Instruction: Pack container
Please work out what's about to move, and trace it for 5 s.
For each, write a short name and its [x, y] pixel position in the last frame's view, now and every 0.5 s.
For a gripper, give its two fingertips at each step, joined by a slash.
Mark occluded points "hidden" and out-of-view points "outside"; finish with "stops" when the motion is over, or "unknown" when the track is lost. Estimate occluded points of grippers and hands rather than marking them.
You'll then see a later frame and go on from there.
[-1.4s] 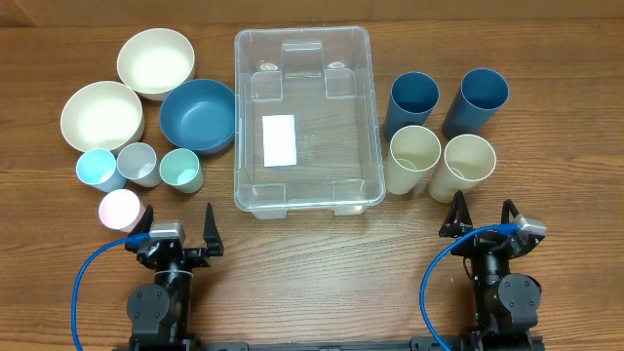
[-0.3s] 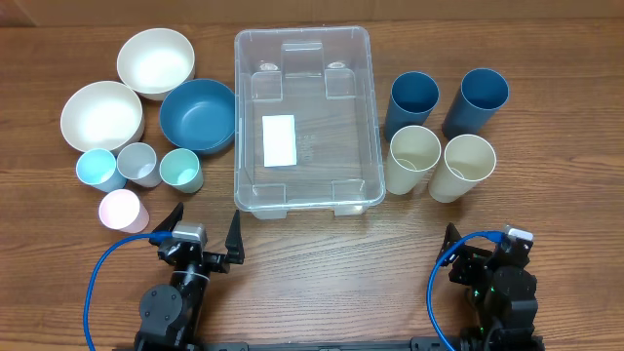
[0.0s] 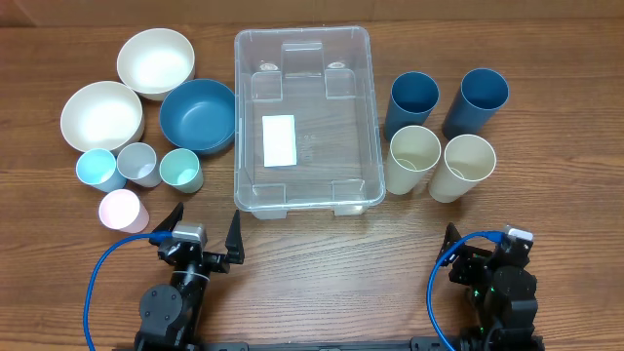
tall cream cup: [462, 168] [462, 168] [462, 168] [462, 168] [462, 168] [462, 168] [470, 156] [484, 137] [497, 118] [392, 61] [348, 53]
robot's left gripper: [184, 204]/[236, 211] [184, 203]/[235, 210] [190, 207]/[238, 211] [162, 166]/[220, 160] [166, 134]/[226, 130] [177, 142]/[233, 139] [180, 145]/[236, 142] [180, 145]/[236, 142] [180, 145]/[235, 142] [180, 149]/[235, 146] [180, 150]/[235, 148]
robot's right gripper: [450, 226]/[496, 239] [456, 227]/[505, 240] [418, 223]/[461, 215] [438, 167]/[488, 173] [474, 125]/[524, 146] [479, 148]/[514, 169] [481, 163]/[493, 171] [491, 169]/[491, 169] [532, 130]/[532, 130] [408, 58]/[408, 58] [375, 54]/[375, 54]

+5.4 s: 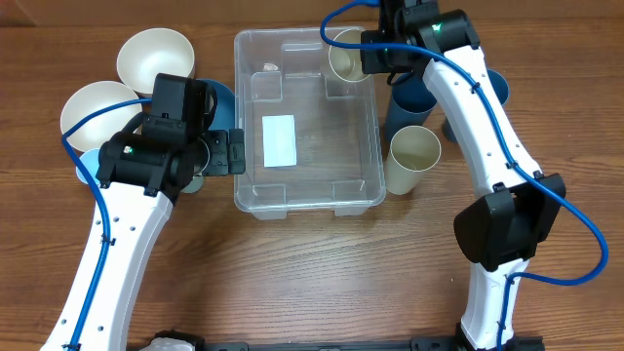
tall cream cup: [347, 56] [341, 57] [335, 58] [329, 59] [332, 60] stops
tall cream cup: [411, 159] [411, 159] [411, 159] [411, 159] [411, 159] [411, 159] [411, 159] [419, 141] [429, 119] [392, 65] [347, 23]
robot's right gripper: [374, 57]/[374, 57] [374, 66]/[374, 66] [366, 61]/[380, 61] [369, 65]/[408, 64] [459, 96]/[496, 112] [433, 130]/[466, 142] [423, 151]/[450, 158] [433, 160]/[435, 160] [454, 155]/[454, 155] [427, 46]/[427, 46] [376, 18]/[376, 18]

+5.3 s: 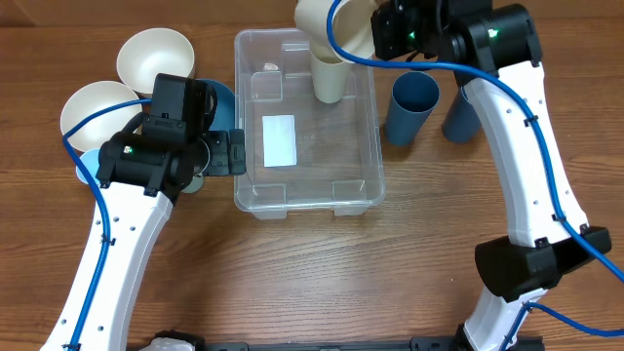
tall cream cup: [338, 27] [342, 34] [343, 32] [346, 31] [349, 36] [339, 44] [328, 48] [335, 55] [330, 46] [334, 52] [333, 51]
tall dark blue cup: [410, 107] [410, 107] [410, 107] [410, 107] [410, 107] [410, 107] [410, 107] [410, 107] [410, 107] [403, 112] [409, 71]
robot's right gripper: [375, 25]/[375, 25] [379, 31]/[379, 31] [377, 29]/[377, 29] [383, 27]/[383, 27] [380, 36]/[383, 35] [379, 31]/[383, 30] [365, 38]/[399, 29] [441, 73]/[474, 81] [428, 102]/[453, 109] [427, 112]/[427, 112] [444, 67]/[444, 67]

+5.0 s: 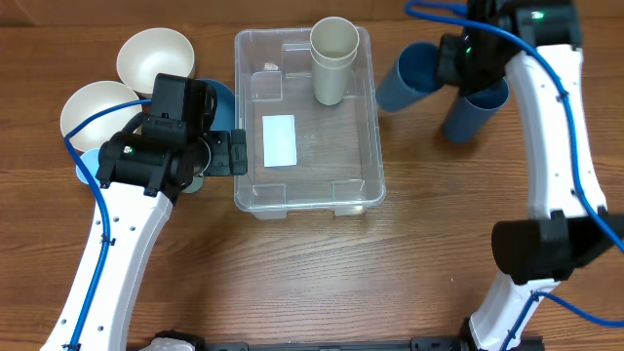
tall dark blue cup: [410, 75] [356, 45] [306, 56] [287, 66] [281, 66] [282, 72] [288, 84] [291, 110] [292, 142] [295, 161] [299, 156]
robot's left gripper: [184, 153]/[239, 150] [111, 176]/[163, 151] [96, 186]/[146, 156] stops
robot's right gripper: [443, 73]/[443, 73] [365, 49]/[365, 49] [325, 52]/[325, 51] [311, 58]/[311, 58] [301, 57]/[301, 57] [301, 64]/[301, 63] [293, 66]/[307, 59] [288, 55]/[302, 48] [291, 98]/[312, 88] [321, 143]/[351, 135] [327, 169]/[356, 162]

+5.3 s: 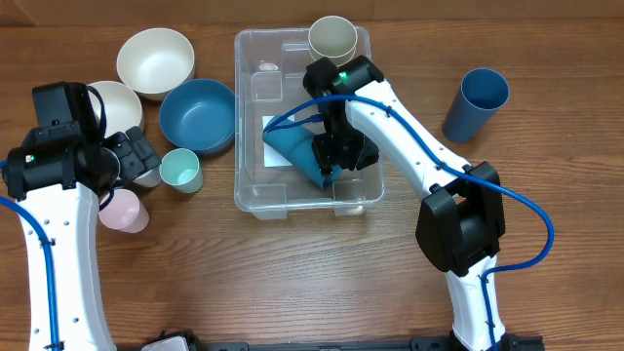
tall dark blue cup: [301, 152] [299, 149] [290, 140] [289, 132] [288, 127] [285, 121] [283, 109] [281, 103] [279, 102] stops
robot's right gripper: [329, 176]/[357, 169] [311, 168]/[339, 163] [297, 156]/[325, 155] [294, 153]/[323, 154] [291, 145]/[318, 148] [288, 129]/[316, 133] [284, 119]/[310, 122] [286, 117]/[312, 118] [274, 140]/[303, 139] [278, 145]/[307, 144] [272, 132]/[301, 129]

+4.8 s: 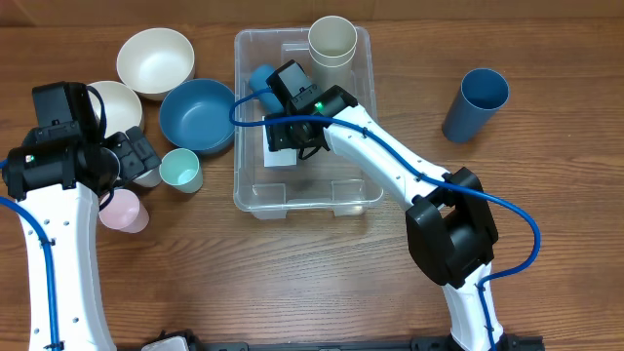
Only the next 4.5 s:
tall dark blue cup: [277, 102] [275, 98] [273, 96] [272, 95] [271, 94] [268, 94] [267, 88] [269, 85] stops
robot's right gripper: [273, 137]/[302, 135] [268, 127]/[297, 122] [268, 125]/[297, 120] [266, 125]/[296, 122] [266, 124]/[296, 124] [259, 119]/[290, 119] [255, 106]/[285, 104] [253, 90]/[287, 85] [264, 87]/[283, 85] [272, 85]/[279, 85]

